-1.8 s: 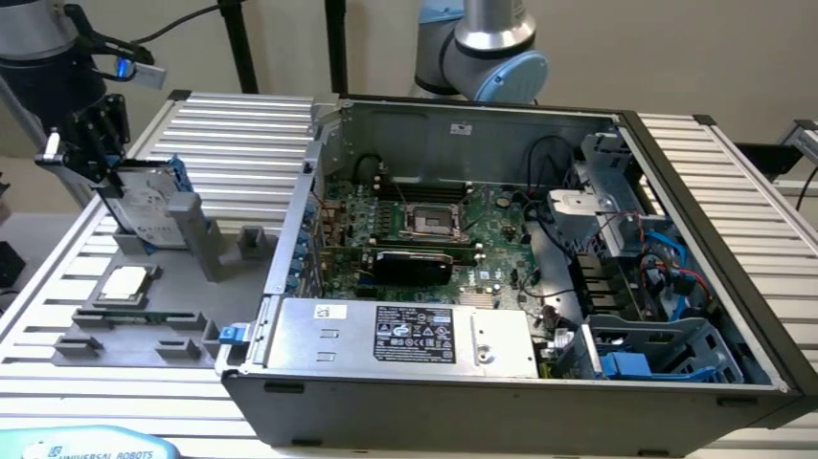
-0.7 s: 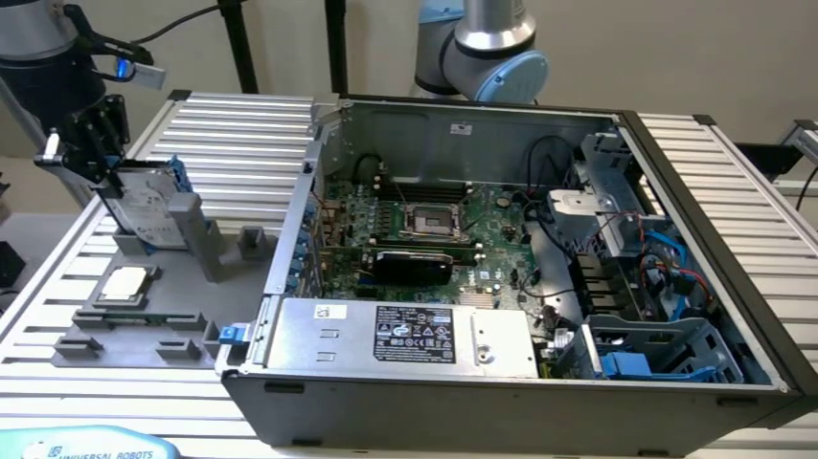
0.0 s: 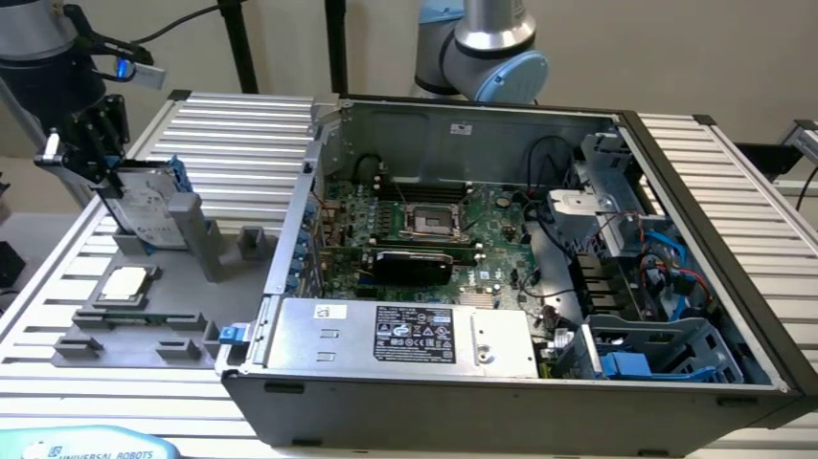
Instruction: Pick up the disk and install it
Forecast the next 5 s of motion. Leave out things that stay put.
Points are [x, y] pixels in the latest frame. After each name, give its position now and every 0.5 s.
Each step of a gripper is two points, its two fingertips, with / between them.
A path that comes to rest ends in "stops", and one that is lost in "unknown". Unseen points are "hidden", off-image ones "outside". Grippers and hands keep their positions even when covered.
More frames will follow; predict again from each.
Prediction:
hard disk in blue caddy: [156, 207] [153, 201] [149, 193] [144, 180] [139, 167] [134, 154] [142, 139] [153, 123] [165, 107] [176, 90] [192, 77]
gripper: [125, 185]/[117, 197] [124, 182]/[116, 194] [119, 172]/[110, 184] [112, 160]/[104, 172] [106, 146]/[97, 158] [102, 132]/[93, 144] [104, 116]/[95, 128] [117, 99]/[107, 111] [131, 81]/[122, 93] [145, 63]/[136, 75] [161, 45]/[152, 57]

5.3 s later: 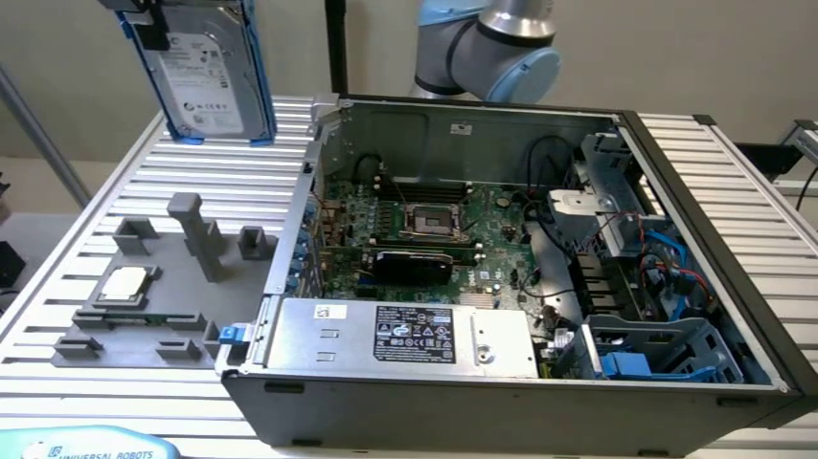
hard disk in blue caddy: [202, 69] [224, 64] [246, 60] [268, 59] [292, 60] [317, 61] [341, 64] [366, 69] [390, 74] [414, 79] [438, 84]
gripper: [172, 39]/[163, 51] [192, 33]/[185, 45] [214, 30]/[207, 42] [237, 29]/[231, 41] [261, 30]/[256, 42] [286, 31]/[282, 44] [311, 34]/[308, 46] [336, 37]/[334, 50] [361, 41]/[360, 54] [386, 46]/[386, 60] [407, 53]/[408, 67]

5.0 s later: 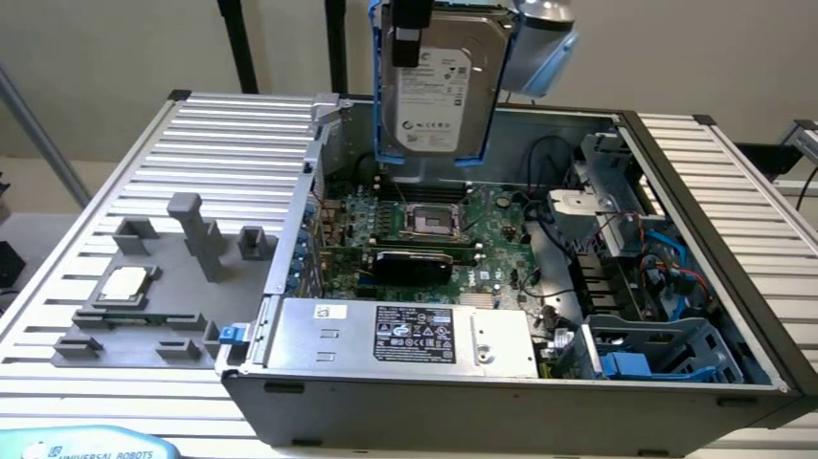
hard disk in blue caddy: [438, 84] [460, 92] [482, 100] [504, 108] [524, 117] [543, 127] [563, 137] [584, 149] [606, 161] [628, 174] [651, 187]
gripper: [407, 53]/[408, 67] [427, 60]/[429, 74] [448, 67]/[451, 82] [468, 74]/[472, 91] [486, 83]/[491, 100] [505, 93]/[511, 111] [524, 104]/[531, 123] [544, 115]/[552, 135] [565, 127]/[574, 148] [586, 140]/[597, 163] [608, 155]/[620, 179]

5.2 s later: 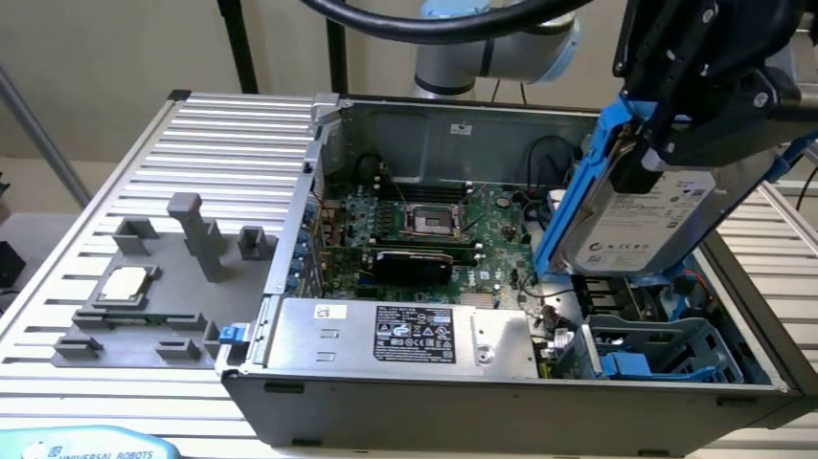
hard disk in blue caddy: [660, 193] [677, 206] [695, 219] [712, 233] [730, 246] [734, 249] [734, 249] [734, 249] [732, 251] [727, 257] [722, 262]
gripper: [617, 162]/[630, 187] [641, 180]/[656, 207] [672, 198]/[688, 226] [701, 210]/[719, 239] [709, 213]/[727, 242] [708, 213]/[727, 242] [708, 213]/[727, 242] [708, 213]/[727, 242] [708, 213]/[727, 242] [705, 218]/[723, 247] [698, 227]/[715, 256]

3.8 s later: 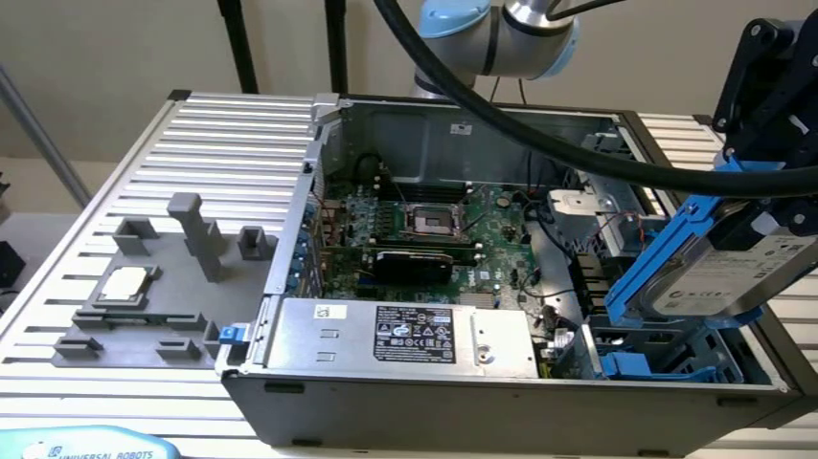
hard disk in blue caddy: [734, 249] [729, 254] [724, 260] [720, 266] [715, 271] [712, 274] [712, 276] [711, 278] [709, 280] [706, 282] [703, 284]
gripper: [708, 213]/[727, 242] [707, 215]/[725, 244] [700, 224]/[718, 252] [695, 233]/[712, 261] [692, 239]/[708, 267] [689, 243]/[705, 271] [690, 246]/[706, 274] [690, 248]/[706, 276] [689, 250]/[705, 278] [687, 253]/[703, 281] [685, 255]/[700, 283]

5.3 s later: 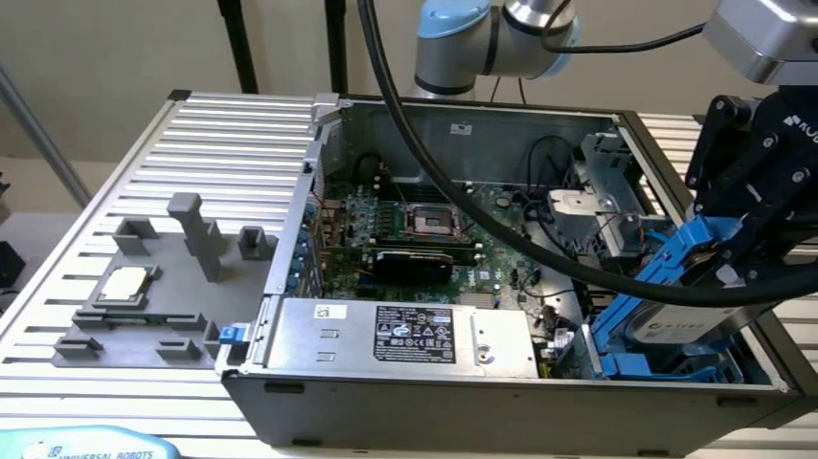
hard disk in blue caddy: [702, 286] [699, 287] [697, 288] [694, 289] [690, 292] [688, 294] [685, 297] [683, 299] [680, 302] [676, 306] [674, 309]
gripper: [683, 257]/[698, 284] [679, 258]/[694, 285] [676, 258]/[690, 285] [671, 259]/[685, 286] [667, 261]/[680, 287] [663, 263]/[676, 290] [659, 266]/[672, 292] [656, 270]/[669, 296] [654, 273]/[666, 299] [651, 276]/[663, 302] [648, 280]/[661, 305]

